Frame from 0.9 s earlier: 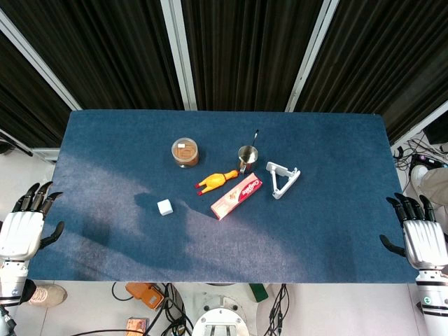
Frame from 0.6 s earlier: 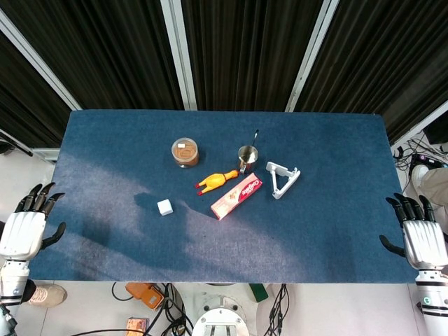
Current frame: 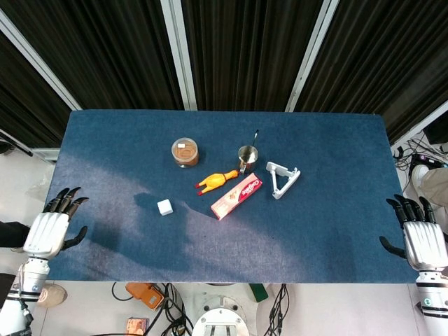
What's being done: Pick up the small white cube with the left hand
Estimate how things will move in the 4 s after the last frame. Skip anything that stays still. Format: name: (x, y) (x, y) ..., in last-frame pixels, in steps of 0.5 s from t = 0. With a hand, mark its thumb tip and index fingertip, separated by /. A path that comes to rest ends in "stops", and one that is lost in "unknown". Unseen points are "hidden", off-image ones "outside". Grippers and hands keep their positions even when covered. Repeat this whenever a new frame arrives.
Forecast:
small white cube: (165, 207) (165, 207) (165, 207) (165, 207) (165, 207) (166, 207) (165, 205) (164, 204) (156, 186)
left hand: (86, 227)/(88, 199) (125, 222)/(130, 194) (139, 217)/(143, 190) (151, 217)/(155, 191) (157, 217)/(161, 192) (161, 216)/(165, 193) (161, 213)/(164, 197) (158, 211)/(160, 197) (150, 193)/(152, 178)

